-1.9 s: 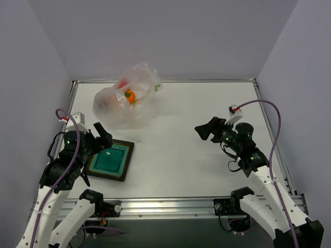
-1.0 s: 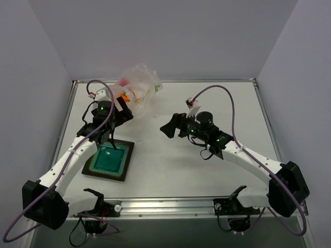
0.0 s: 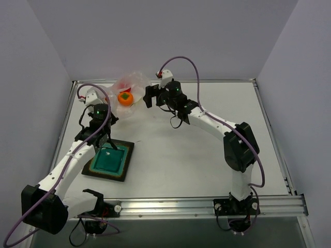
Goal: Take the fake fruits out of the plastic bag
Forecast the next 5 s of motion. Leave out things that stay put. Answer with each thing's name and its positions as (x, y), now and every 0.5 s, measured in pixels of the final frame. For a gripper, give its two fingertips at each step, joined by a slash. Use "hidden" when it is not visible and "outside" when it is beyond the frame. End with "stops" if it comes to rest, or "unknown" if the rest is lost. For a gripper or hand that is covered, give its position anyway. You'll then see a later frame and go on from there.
translucent plastic bag: (123, 97) (123, 104) (125, 117) (127, 117) (129, 115) (128, 120) (126, 120) (125, 118) (127, 117) (129, 115) (131, 115)
red fake apple: (125, 90) (129, 100) (138, 120) (141, 123) (142, 122) (142, 121) (142, 120) (141, 120) (140, 118) stops
round fake orange: (109, 99) (113, 105) (123, 117) (127, 121) (129, 122) (129, 119) (128, 118) (127, 117) (129, 115) stops
dark purple fake fruit: hidden hidden (113, 120) (113, 120) (114, 120) (115, 118) (115, 118) (115, 116) (116, 113) stops
orange fake persimmon with green leaf: (125, 99) (126, 109) (130, 130) (130, 133) (131, 131) (130, 133) (130, 133) (128, 131) (127, 128) (126, 125) (126, 126)
left gripper: (115, 117)/(118, 119) (108, 112)/(111, 115) (98, 105)/(101, 108) (99, 93)/(110, 105) (110, 86)/(122, 105) (112, 106)/(116, 113) (111, 104)/(113, 106) (111, 96)/(113, 98) (110, 84)/(118, 93) (99, 73)/(114, 89) (112, 99)/(120, 107)
right gripper: (144, 98)/(148, 107) (143, 98)/(147, 105) (140, 104)/(144, 110) (145, 103)/(149, 109) (146, 99)/(150, 105) (153, 116)/(155, 122) (155, 123)/(157, 128) (154, 126)/(155, 132) (155, 129)/(156, 134) stops

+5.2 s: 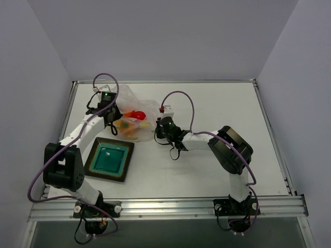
round fake orange: (129, 114) (128, 111) (132, 109) stops
dark purple fake fruit: (117, 112) (117, 112) (120, 107) (123, 103) (123, 103) hidden hidden (123, 103) hidden hidden (121, 104)
orange fake persimmon with green leaf: (126, 126) (122, 123) (124, 121) (129, 121) stops
left gripper: (118, 111)/(122, 116) (109, 125)/(111, 128) (102, 117)/(111, 123) (100, 101)/(117, 114) (127, 87)/(132, 109) (135, 93)/(135, 109) (119, 101)/(120, 106) (108, 98)/(109, 106) (138, 84)/(138, 103) (131, 100)/(130, 104) (106, 99)/(109, 105)

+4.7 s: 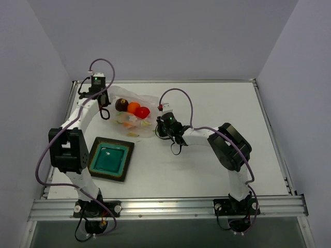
red fake apple: (142, 113) (141, 110) (140, 109) (140, 110) (141, 111) (142, 111) (140, 112) (135, 113) (119, 132) (106, 146) (105, 147)
left gripper: (108, 101)/(110, 104) (103, 96)/(108, 106) (101, 82)/(110, 99) (120, 88)/(128, 109) (143, 94)/(146, 113) (150, 95)/(151, 112) (148, 95)/(149, 112) (141, 96)/(143, 114) (121, 116)/(126, 130) (107, 131)/(114, 142) (103, 129)/(113, 140)

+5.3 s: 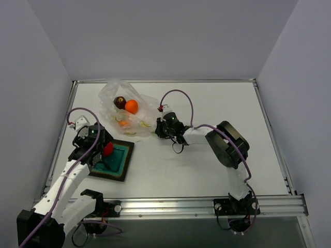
round fake orange: (131, 106) (131, 106) (131, 106) (132, 107) (133, 107) (130, 109) (124, 119) (118, 142) (119, 148) stops
left gripper: (99, 125)/(113, 139) (134, 96)/(139, 109) (135, 93)/(139, 104) (136, 94)/(139, 106) (136, 95)/(140, 108) (130, 98)/(135, 113) (118, 108)/(127, 125) (112, 129)/(121, 148) (117, 131)/(125, 151) (121, 121)/(129, 142) (128, 98)/(135, 116)

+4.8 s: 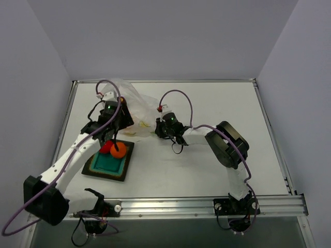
dark purple fake fruit: (120, 103) hidden hidden hidden hidden hidden (125, 102) (125, 102) (125, 103) stops
left gripper: (124, 101)/(133, 123) (136, 91)/(139, 102) (126, 92)/(129, 101) (131, 88)/(134, 99) (132, 87)/(135, 99) (132, 87)/(136, 99) (126, 88)/(132, 101) (127, 87)/(133, 101) (130, 88)/(134, 101) (130, 89)/(134, 103) (127, 85)/(133, 102)

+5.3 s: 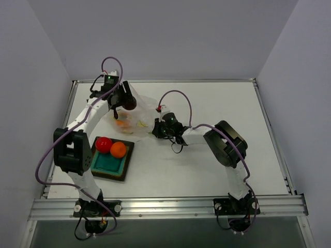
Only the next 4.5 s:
dark purple fake fruit: (129, 103) (121, 112) hidden (98, 162) stops
orange fake persimmon with green leaf: (122, 120) (122, 120) (122, 120) (122, 120) (122, 120) (122, 120) (122, 122) (122, 124) (123, 125) (124, 127)
left gripper: (126, 82)/(132, 101) (102, 112)/(114, 132) (91, 142)/(103, 157) (96, 142)/(106, 156) (103, 122)/(115, 136) (130, 100)/(134, 109) (130, 103)/(134, 113) (131, 105)/(135, 117) (133, 105)/(137, 119) (130, 101)/(135, 115)

